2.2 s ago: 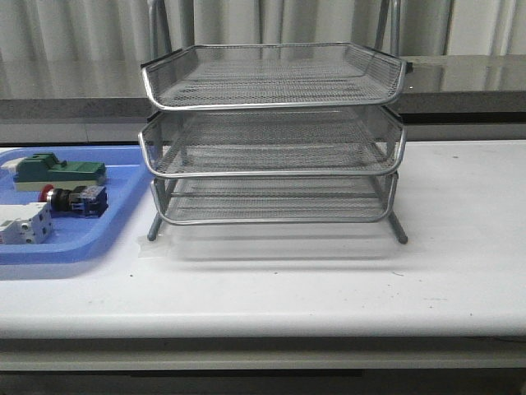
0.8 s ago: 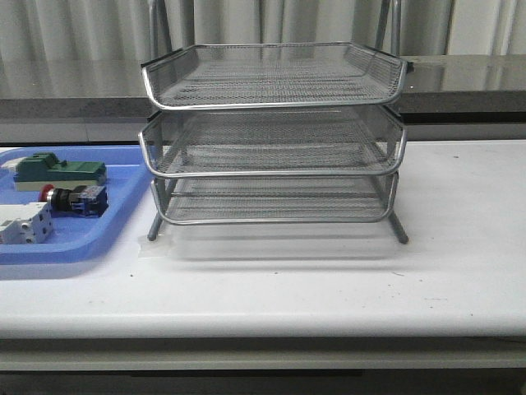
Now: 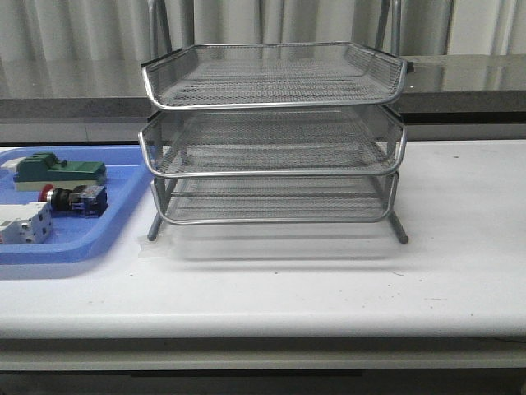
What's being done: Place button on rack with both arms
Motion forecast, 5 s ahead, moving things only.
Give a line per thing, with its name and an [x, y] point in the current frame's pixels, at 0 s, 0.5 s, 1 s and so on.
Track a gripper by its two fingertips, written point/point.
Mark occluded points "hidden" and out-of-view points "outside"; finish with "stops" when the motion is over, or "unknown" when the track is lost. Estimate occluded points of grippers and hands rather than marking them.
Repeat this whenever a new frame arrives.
silver mesh sliding tray: [272, 142] [272, 142] [272, 142] [272, 142] [272, 142] [274, 163] [276, 184] stops
robot's right gripper: outside [466, 121]/[507, 161] [391, 133]/[418, 168] [356, 154]/[378, 186] [359, 174]/[366, 184] [384, 229]/[393, 242] [417, 243]/[449, 280] [439, 206]/[489, 249] outside outside outside

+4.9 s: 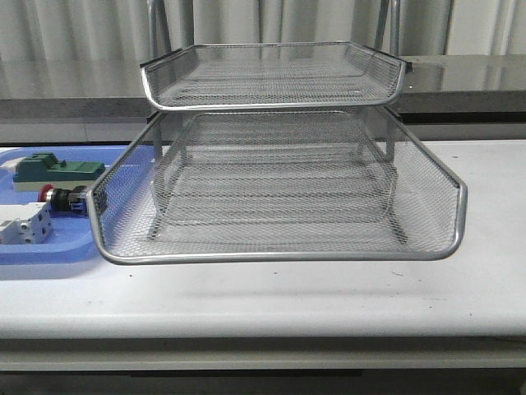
robot's left gripper: outside outside outside outside outside outside outside [15, 104]/[26, 108] [13, 101]/[50, 113] [30, 91]/[51, 111] [48, 141]/[64, 161]

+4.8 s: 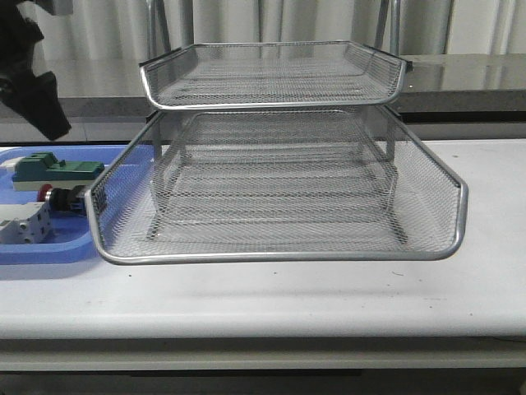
red-capped push button: [73, 200] [73, 200] [73, 200] [73, 200] [73, 200] [75, 181] [66, 115] [50, 39] [130, 24] [230, 106] [263, 149]
robot's left gripper: [38, 108]/[56, 129] [71, 170]/[83, 193] [74, 195]/[85, 218] [76, 196]/[87, 220] [78, 204]/[88, 224] [85, 191]/[90, 202] [78, 119]/[86, 127] [58, 31]/[69, 38] [124, 20]/[132, 27] [262, 120]/[271, 130] [279, 151]/[291, 168]

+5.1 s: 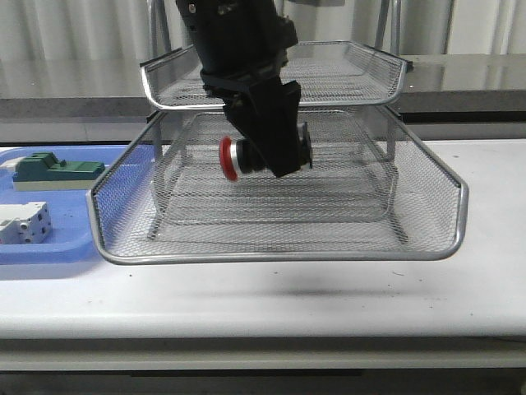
red-capped push button: [266, 153] [269, 170] stops
robot's left gripper: [282, 146]/[296, 166] [281, 134]/[300, 155] [189, 8]/[212, 15] outside outside outside outside outside stops
robot's right gripper: outside outside outside outside outside outside outside outside outside [507, 77]/[507, 77] [381, 225]/[381, 225]

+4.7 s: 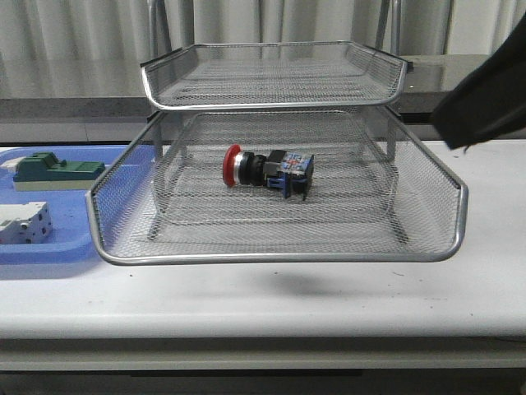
red-capped push button: [269, 170] [269, 170] [268, 163] [268, 146] [267, 131] stops
silver mesh sliding tray: [276, 184] [276, 184] [275, 176] [274, 159] [274, 145] stops
robot's right gripper: [447, 130]/[447, 130] [347, 277]/[347, 277] [323, 311]/[323, 311] [313, 246]/[313, 246] [313, 209]/[313, 209] [318, 170]/[318, 170] [476, 43]/[476, 43] outside outside outside outside

